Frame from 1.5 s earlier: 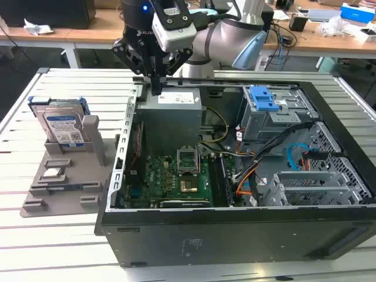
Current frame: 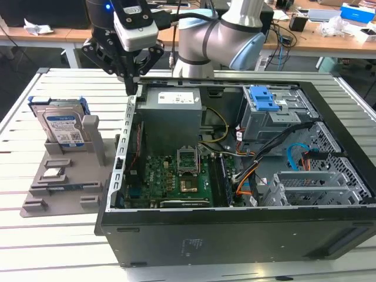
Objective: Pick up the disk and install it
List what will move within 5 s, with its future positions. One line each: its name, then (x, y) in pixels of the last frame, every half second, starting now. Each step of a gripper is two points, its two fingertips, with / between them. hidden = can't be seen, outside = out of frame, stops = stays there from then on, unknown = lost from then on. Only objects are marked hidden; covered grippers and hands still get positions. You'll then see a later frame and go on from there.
black two-finger gripper: (130, 95)/(134, 93) (121, 95)/(125, 93) (113, 95)/(117, 93) (104, 95)/(108, 93) (97, 95)/(101, 93) (90, 95)/(94, 93) (83, 95)/(88, 93) (78, 95)/(82, 93) (73, 95)/(77, 93) (68, 95)/(72, 93) (63, 95)/(67, 93)

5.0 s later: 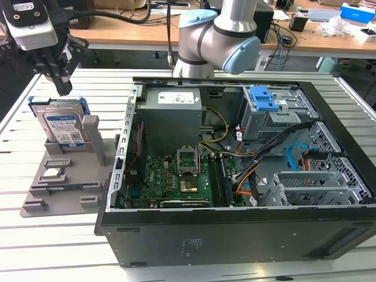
black two-finger gripper: (63, 95)/(67, 93) (58, 95)/(62, 93) (52, 95)/(56, 93) (47, 95)/(51, 93) (43, 95)/(47, 93) (38, 95)/(42, 93) (33, 95)/(37, 93) (28, 95)/(32, 93) (23, 95)/(28, 93) (19, 95)/(23, 93) (15, 95)/(19, 93)

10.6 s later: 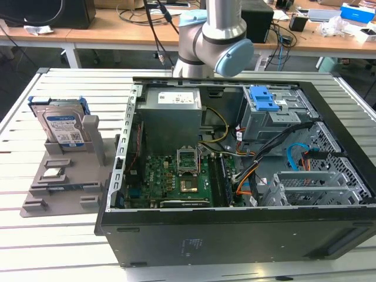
black two-finger gripper: outside outside outside outside (2, 97)/(4, 95) (11, 99)/(15, 97) stops

